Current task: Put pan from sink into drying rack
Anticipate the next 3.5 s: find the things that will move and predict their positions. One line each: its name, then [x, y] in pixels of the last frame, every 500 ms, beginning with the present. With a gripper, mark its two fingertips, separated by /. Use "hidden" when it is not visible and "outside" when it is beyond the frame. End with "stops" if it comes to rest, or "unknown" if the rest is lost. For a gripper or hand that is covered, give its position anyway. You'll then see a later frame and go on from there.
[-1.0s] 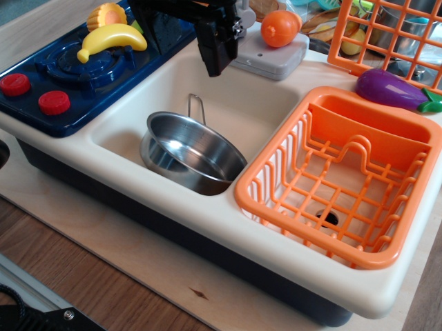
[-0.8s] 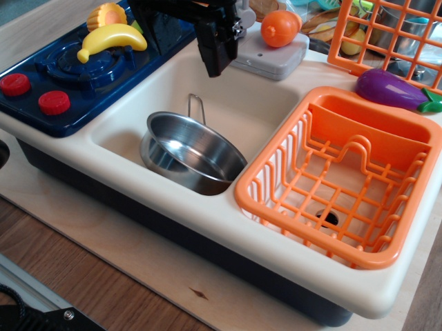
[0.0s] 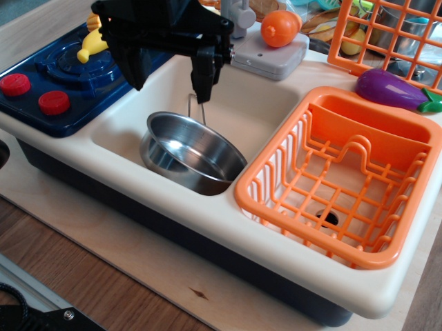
small silver pan: [193, 152] [193, 152] [193, 152] [198, 135] [202, 119] [267, 111] [307, 128] [334, 147]
black robot gripper: [139, 90]/[202, 103] [117, 125]/[182, 133] [122, 149]/[184, 152] [129, 135]/[165, 137] [137, 121]/[146, 121] [193, 114]/[204, 114] [229, 132]/[241, 132] [255, 151]/[267, 150]

